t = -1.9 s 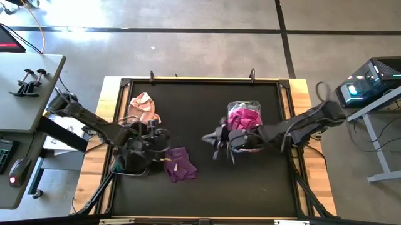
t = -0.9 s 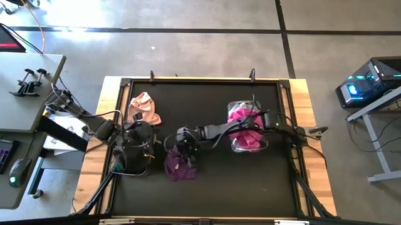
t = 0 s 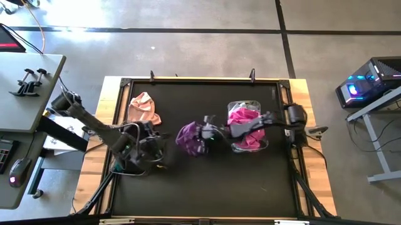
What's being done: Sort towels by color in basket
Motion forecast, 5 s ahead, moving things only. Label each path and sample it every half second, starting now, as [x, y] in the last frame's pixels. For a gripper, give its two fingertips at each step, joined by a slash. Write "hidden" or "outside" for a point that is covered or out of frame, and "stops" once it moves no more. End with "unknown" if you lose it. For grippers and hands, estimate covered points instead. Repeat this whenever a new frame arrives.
purple towel: [192, 139] [195, 140] [198, 142] [201, 142] [200, 142] [200, 142] [199, 142] [184, 135] [160, 130] [138, 143] [131, 150]
left gripper: [169, 151]/[170, 136] [181, 150]/[182, 135] [193, 149]/[194, 135] [202, 147]/[203, 136] [202, 144]/[202, 138] [202, 142]/[202, 139] [201, 142]/[201, 139] [191, 137]/[190, 134] [164, 133]/[162, 130] [137, 147]/[137, 144] [130, 153]/[128, 149]
right gripper: [189, 137]/[190, 141] [192, 139]/[193, 142] [195, 141]/[195, 143] [197, 142]/[197, 144] [196, 141]/[197, 144] [196, 140]/[197, 146] [196, 137]/[197, 148] [202, 143]/[201, 150] stops

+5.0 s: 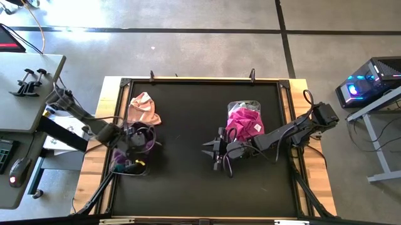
left gripper: [130, 153]/[128, 149] [126, 152]/[124, 149] [122, 151]/[119, 149] [121, 150]/[118, 148] [123, 148]/[118, 143] [129, 154]/[122, 148] [135, 160]/[127, 154] [143, 141]/[133, 134] [152, 122]/[140, 114] [156, 114]/[146, 107] [159, 112]/[153, 109]

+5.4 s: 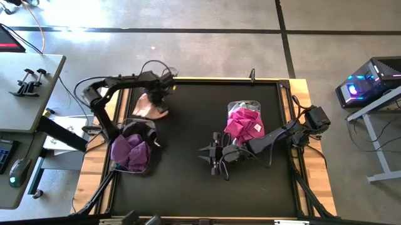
peach towel: [150, 106] [164, 113] [177, 120] [188, 129] [188, 134] [196, 135] [217, 130] [238, 125] [243, 125] stops
left gripper: [160, 111]/[158, 110] [168, 117]/[167, 116] [176, 123]/[175, 121] [184, 131]/[184, 128] [182, 138]/[182, 132] [181, 142]/[180, 132] [180, 139]/[178, 129] stops
right gripper: [198, 150]/[198, 156] [194, 141]/[194, 150] [190, 133]/[189, 144] [185, 126]/[185, 139] [188, 133]/[188, 140] [198, 136]/[198, 139] [217, 132]/[218, 135] [237, 128]/[238, 131] [241, 126]/[243, 130] [242, 126]/[244, 129] [243, 124]/[245, 127]

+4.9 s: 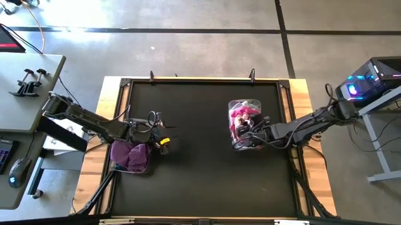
peach towel: [245, 126] [245, 127] [250, 128] [258, 131] [263, 136] [269, 142] [271, 145] stops
wire basket with light-colored towels: [247, 125] [247, 125] [251, 126] [259, 129] [264, 134] [269, 139] stops
bright pink towel: [245, 127] [245, 127] [250, 128] [257, 130] [262, 135] [267, 140] stops
left gripper: [179, 137]/[177, 126] [179, 136]/[178, 125] [179, 136]/[178, 125] [179, 135]/[178, 125] [180, 134]/[178, 124] [180, 133]/[178, 123] [175, 129]/[173, 119] [157, 123]/[157, 113] [140, 117]/[140, 108] stops
right gripper: [242, 126]/[244, 129] [247, 119]/[249, 122] [251, 118]/[253, 120] [252, 120]/[254, 124] [246, 128]/[248, 135] [240, 136]/[241, 147] [234, 132]/[231, 139] [243, 124]/[241, 131] [251, 116]/[251, 123] [252, 122]/[252, 129] [252, 128]/[252, 134]

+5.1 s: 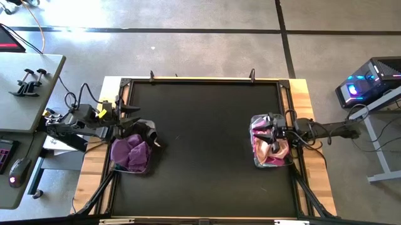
left gripper: [141, 117]/[141, 108] [148, 123]/[148, 113] [153, 130]/[153, 120] [157, 134]/[157, 125] [158, 133]/[158, 128] [159, 133]/[159, 130] stops

